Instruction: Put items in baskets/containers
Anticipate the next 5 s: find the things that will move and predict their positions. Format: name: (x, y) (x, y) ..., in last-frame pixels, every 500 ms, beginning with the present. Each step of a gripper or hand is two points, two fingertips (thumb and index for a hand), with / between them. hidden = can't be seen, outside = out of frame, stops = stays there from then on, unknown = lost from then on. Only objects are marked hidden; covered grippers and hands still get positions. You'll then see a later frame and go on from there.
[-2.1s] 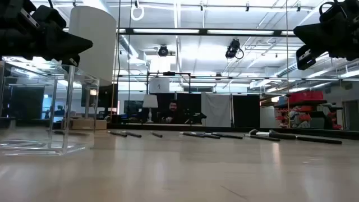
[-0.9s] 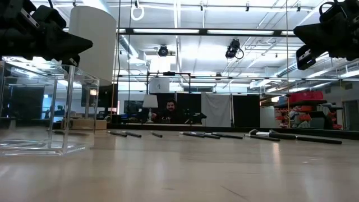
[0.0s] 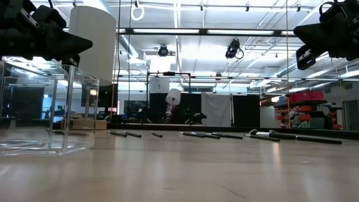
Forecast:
large round powder brush: (273, 135) (273, 135) (273, 135) (273, 135) (273, 135) (269, 135) (244, 107) (199, 51) (166, 23) (163, 16) (157, 13)
long slim black makeup brush: (262, 137) (262, 137) (262, 137) (262, 137) (262, 137) (262, 137) (260, 138) (258, 138) (263, 138) (271, 138) (280, 138)
white table lamp: (171, 103) (174, 105) (177, 107) stops
hand on the left: (169, 113)/(168, 114) (172, 112)/(172, 113) (175, 112)/(175, 113) (172, 113)/(173, 115) (166, 117)/(165, 119) (169, 117)/(169, 118) (171, 117)/(172, 118) (166, 119)/(166, 120) (155, 118)/(154, 120) stops
robot's left gripper: (91, 45)/(91, 45) (91, 46)/(91, 45) (91, 45)/(91, 45) (91, 43)/(91, 43) (96, 47)/(96, 47) (97, 49)/(97, 49) (99, 50)/(99, 50) (118, 49)/(118, 48) (159, 52)/(156, 44) (172, 22)/(170, 12) (169, 15)/(168, 13)
robot's right gripper: (296, 31)/(295, 33) (287, 20)/(286, 21) (262, 62)/(262, 63) (253, 97)/(257, 101) (256, 124)/(264, 124) (264, 141)/(267, 141) (225, 113)/(226, 114) (192, 37)/(193, 39) (156, 8)/(157, 9) (154, 1)/(155, 2) (153, 5)/(154, 10)

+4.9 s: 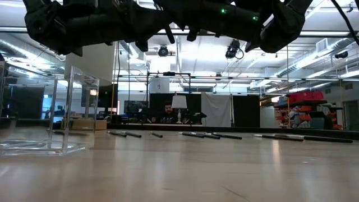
large round powder brush: (163, 16) (135, 4) hidden hidden (5, 67) (6, 79) stops
large fan makeup brush: (313, 138) (313, 138) (313, 138) (313, 138) (313, 138) (313, 138) (313, 138) (313, 138) (313, 138) (298, 131) (258, 83)
long slim black makeup brush: (278, 138) (286, 138) (286, 138) (286, 138) (286, 138) (286, 138) (286, 138) (286, 138) (286, 138) (283, 138) (275, 138)
hand on the left: (155, 118)/(154, 120) (155, 118)/(154, 120) (155, 118)/(154, 120) (155, 118)/(154, 120) (155, 118)/(154, 120) outside outside (164, 115)/(163, 117) (164, 113)/(163, 115) (163, 116)/(162, 118) (162, 117)/(161, 119)
robot's left gripper: (170, 15)/(169, 12) (137, 9)/(136, 7) (31, 5)/outside outside outside outside (82, 19)/(78, 14) (108, 41)/(108, 40) (114, 52)/(113, 52) (118, 62)/(118, 63) (139, 46)/(138, 45)
robot's right gripper: (153, 3)/(154, 8) (157, 12)/(159, 20) (157, 10)/(159, 18) (158, 7)/(160, 14) (158, 5)/(160, 13) (168, 35)/(172, 39) (254, 102)/(255, 102) (294, 124)/(299, 123) (301, 143)/(305, 143) (288, 135)/(288, 135) (246, 55)/(246, 55)

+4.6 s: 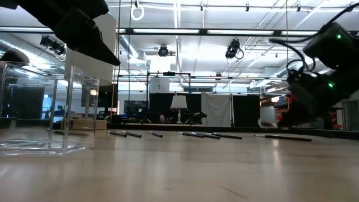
large fan makeup brush: (294, 129) (249, 71) (204, 13) (188, 1) (177, 2) (157, 9) (147, 13) (136, 16) (135, 17) (138, 16) (140, 12)
long slim black makeup brush: (283, 138) (273, 138) (264, 139) stops
robot's left gripper: (119, 64)/(118, 63) (147, 42)/(146, 41) (185, 25)/(182, 16) outside outside (157, 8)/(157, 7) (134, 28)/(134, 27) (136, 21)/(135, 19) (136, 22)/(136, 21) (141, 20)/(140, 19) (142, 15)/(142, 13)
robot's right gripper: (278, 125)/(278, 125) (241, 40)/(241, 41) outside outside outside outside/(175, 6) (141, 5)/(146, 14) outside/(139, 2) outside outside outside

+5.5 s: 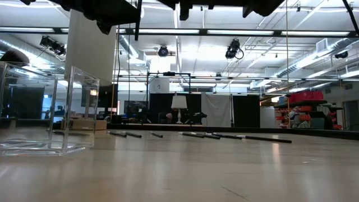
large fan makeup brush: (139, 8) (102, 4) (54, 10) (63, 38) (67, 75) (61, 95) stops
long slim black makeup brush: (263, 139) (263, 139) (263, 139) (263, 139) (263, 139) (263, 139) (263, 139) (263, 139) (263, 139) (263, 139) (272, 139)
small black makeup brush: (192, 135) (192, 135) (192, 135) (192, 135) (192, 135) (192, 135) (192, 135) (192, 135) (191, 135) (192, 135) (163, 93)
robot's left gripper: (138, 18)/(136, 13) (95, 14)/outside outside outside outside outside outside outside (59, 8)/outside (60, 9)/outside (59, 15)/(41, 5)
robot's right gripper: outside outside outside (63, 20)/(64, 21) (72, 34)/(80, 44) (98, 9)/(107, 22) (170, 78)/(176, 81) (170, 110)/(181, 114) (182, 136)/(189, 136) (188, 144)/(189, 143) (155, 95)/(155, 95)

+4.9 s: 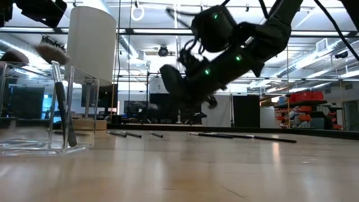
long slim black makeup brush: (270, 139) (280, 139) (289, 139) (301, 139) (312, 139) (324, 139) (334, 139) (341, 139) (345, 139) (349, 139) (351, 139)
small black makeup brush: (167, 110) (149, 25) hidden hidden hidden hidden hidden hidden hidden (24, 74) (23, 88)
hand on the left: outside (155, 118)/(154, 120) (155, 118)/(154, 120) (155, 118)/(154, 120) (155, 119)/(154, 120) (156, 118)/(155, 120) (161, 112)/(162, 111) outside outside outside outside
robot's left gripper: (59, 15)/(41, 5) (73, 4)/outside outside outside outside outside outside outside (36, 33)/(32, 31) (39, 58)/(35, 55) (44, 61)/(26, 51)
robot's right gripper: (162, 108)/(162, 108) (138, 14)/(139, 14) outside outside outside outside outside outside stops

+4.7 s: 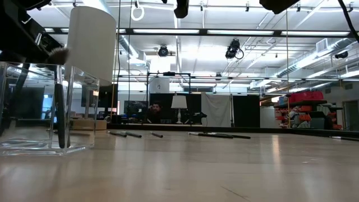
small black makeup brush: (24, 74) (22, 97) (21, 120) stops
thin black makeup brush: (218, 134) (218, 134) (218, 134) (218, 134) (218, 134) (218, 134) (218, 134) (221, 134) (231, 135) (220, 107) hidden
robot's left gripper: (40, 58)/(32, 54) (44, 43)/(20, 29) outside (49, 20)/(35, 12) (65, 50)/(56, 46) (65, 59)/(57, 55) (66, 58)/(58, 54) (69, 55)/(61, 51) (69, 55)/(61, 51) (69, 55)/(61, 51) (72, 29)/(61, 24)
robot's right gripper: outside outside outside (147, 47)/(154, 52) (198, 112)/(206, 111) (216, 128)/(223, 126) (218, 124)/(225, 126) (223, 139)/(228, 139) (231, 144)/(231, 143) (215, 112)/(215, 112) (164, 21)/(164, 21)

